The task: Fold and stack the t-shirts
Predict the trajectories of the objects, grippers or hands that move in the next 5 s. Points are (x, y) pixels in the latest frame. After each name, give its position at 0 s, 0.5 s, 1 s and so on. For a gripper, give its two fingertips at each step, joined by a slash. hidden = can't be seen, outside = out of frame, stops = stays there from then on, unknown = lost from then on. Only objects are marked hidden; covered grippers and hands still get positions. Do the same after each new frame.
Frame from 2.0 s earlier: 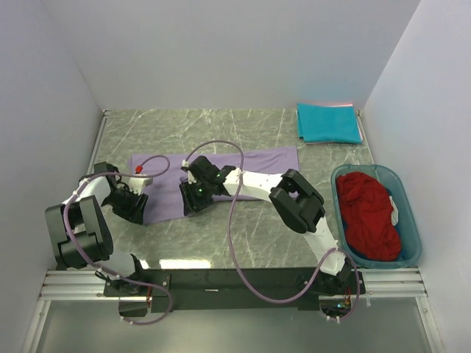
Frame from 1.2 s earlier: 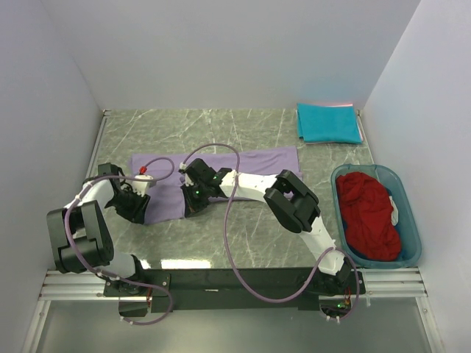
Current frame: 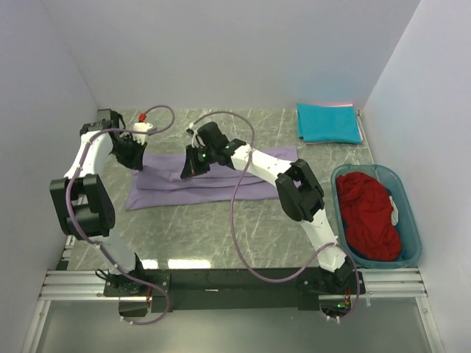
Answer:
purple t-shirt: (214, 178) (214, 178) (214, 178) (214, 178) (214, 178) (214, 178) (214, 178) (217, 179) (209, 187) stops
robot's left gripper: (143, 169)/(143, 169) (143, 160)/(143, 160) (144, 152)/(144, 152) (143, 160)/(143, 160) (143, 180)/(143, 180) (137, 178)/(145, 180) (156, 189)/(165, 189) (153, 178)/(160, 178) (142, 129)/(164, 132) (141, 139)/(162, 139) (176, 166)/(186, 167)
robot's right gripper: (182, 179)/(182, 179) (182, 175)/(182, 175) (186, 164)/(186, 164) (187, 168)/(187, 168) (191, 176)/(191, 176) (209, 165)/(218, 165) (257, 167)/(264, 164) (264, 188)/(269, 184) (247, 209)/(251, 204) (248, 218)/(251, 216) (233, 253)/(237, 246)

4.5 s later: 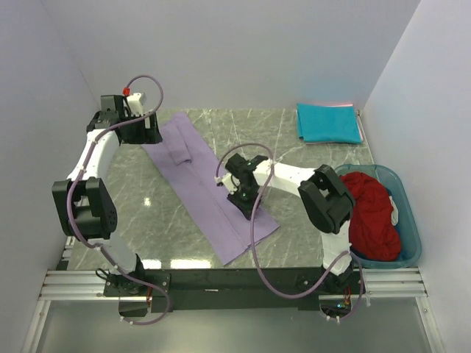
purple t-shirt: (208, 188) (209, 184) (210, 181) stops
robot's left gripper: (142, 140)/(162, 140) (178, 165)/(188, 166) (205, 138)/(215, 139) (189, 111)/(209, 114) (200, 120)/(209, 125) (218, 201)/(221, 220) (236, 235)/(233, 252) (241, 236)/(238, 250) (239, 248)/(239, 248) (244, 249)/(240, 260) (200, 213)/(201, 228)
robot's right gripper: (247, 220)/(250, 217) (234, 250)/(237, 243) (259, 200)/(267, 196) (256, 171)/(266, 165) (255, 199)/(260, 198) (229, 152)/(232, 152) (225, 159)/(228, 160) (225, 164)/(227, 165) (226, 163)/(227, 163) (228, 161)/(230, 162) (235, 162)/(247, 157)

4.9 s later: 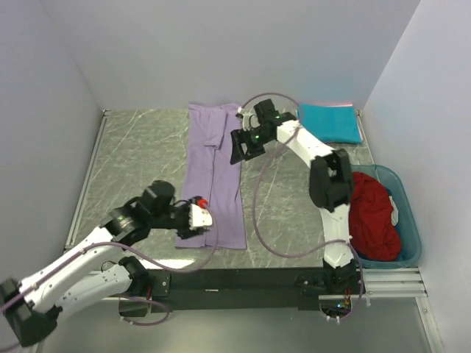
purple t-shirt: (213, 179) (213, 179) (213, 179) (213, 179) (213, 179) (213, 177) (215, 166) (215, 159) (215, 154) stops
robot's left gripper: (209, 215)/(210, 231) (181, 233)/(181, 248) (179, 239)/(176, 251) (182, 239)/(178, 250) (181, 243)/(181, 244) (181, 239)/(181, 239) (184, 203)/(184, 203) (186, 166)/(186, 166) (189, 149)/(189, 149) (187, 143)/(190, 150) (172, 152)/(182, 161)
robot's right gripper: (231, 163)/(244, 160) (250, 228)/(254, 211) (241, 244)/(241, 229) (240, 252)/(239, 237) (236, 244)/(236, 244) (239, 242)/(239, 242) (242, 203)/(242, 203) (240, 168)/(240, 168) (237, 152)/(237, 152) (236, 152)/(239, 142) (241, 151)/(250, 143)

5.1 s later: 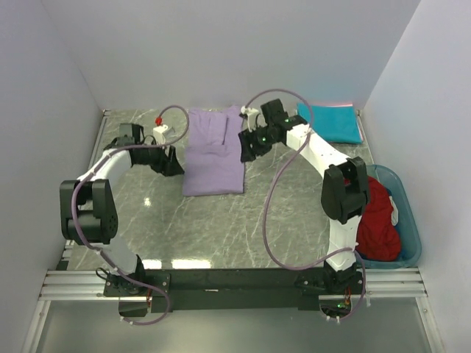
purple t-shirt: (215, 153) (215, 153) (215, 153) (216, 156) (218, 159) (219, 162) (217, 162) (217, 162) (217, 162) (217, 162) (218, 156)
robot's left gripper: (174, 166)/(184, 172) (180, 187)/(188, 187) (186, 192)/(186, 192) (182, 197)/(182, 197) (188, 190)/(190, 190) (209, 206)/(211, 205) (195, 208)/(197, 205) (174, 183)/(178, 192) (188, 203)/(189, 215) (191, 201)/(191, 207) (192, 191)/(192, 191)
robot's right gripper: (241, 162)/(250, 157) (238, 190)/(247, 189) (240, 194)/(240, 194) (247, 202)/(247, 202) (245, 201)/(254, 199) (225, 210)/(228, 210) (239, 208)/(243, 208) (239, 200)/(245, 190) (239, 210)/(242, 200) (240, 202)/(240, 202) (241, 187)/(241, 187)

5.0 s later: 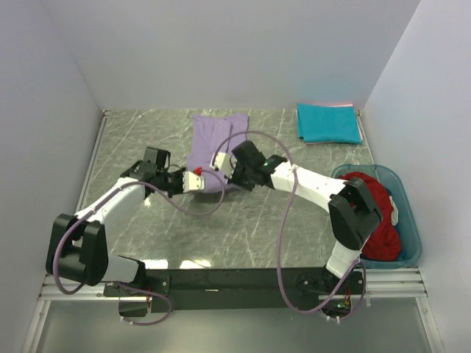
purple t-shirt: (218, 155) (219, 170) (222, 191) (224, 196) (223, 211) (222, 222) (222, 224) (222, 224) (221, 222) (219, 218) (219, 217)
robot's left gripper: (192, 188)/(192, 188) (187, 199)/(187, 199) (190, 205)/(190, 205) (194, 172)/(194, 172) (195, 184)/(195, 184) (192, 195)/(193, 201) (218, 199)/(219, 208) (220, 207)/(220, 209) (218, 201)/(218, 201) (214, 190)/(214, 190) (206, 175)/(208, 183)
robot's right gripper: (241, 183)/(241, 183) (247, 196)/(247, 196) (255, 208)/(255, 208) (249, 179)/(249, 179) (248, 186)/(248, 186) (247, 197)/(248, 195) (227, 186)/(228, 186) (219, 199)/(219, 199) (220, 200)/(220, 200) (220, 200)/(220, 200) (229, 187)/(234, 186)

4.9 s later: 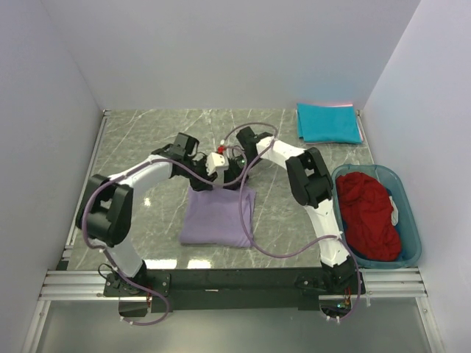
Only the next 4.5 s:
purple t-shirt: (219, 217) (219, 217) (219, 216) (219, 216) (221, 215) (228, 210) (230, 208) (230, 206) (231, 196) (232, 194)
robot's left gripper: (211, 181)/(212, 188) (187, 169)/(192, 174) (188, 185)/(194, 185) (191, 185)/(196, 185) (196, 186)/(196, 186) (194, 177)/(194, 177) (200, 177)/(206, 176) (204, 180)/(204, 180) (204, 167)/(204, 167) (187, 156)/(199, 154)
robot's right gripper: (224, 193)/(227, 193) (250, 177)/(255, 176) (249, 194)/(255, 194) (247, 196)/(250, 196) (249, 192)/(249, 192) (260, 185)/(260, 185) (260, 185)/(260, 185) (261, 186)/(261, 186) (265, 178)/(265, 178) (263, 160)/(271, 161)

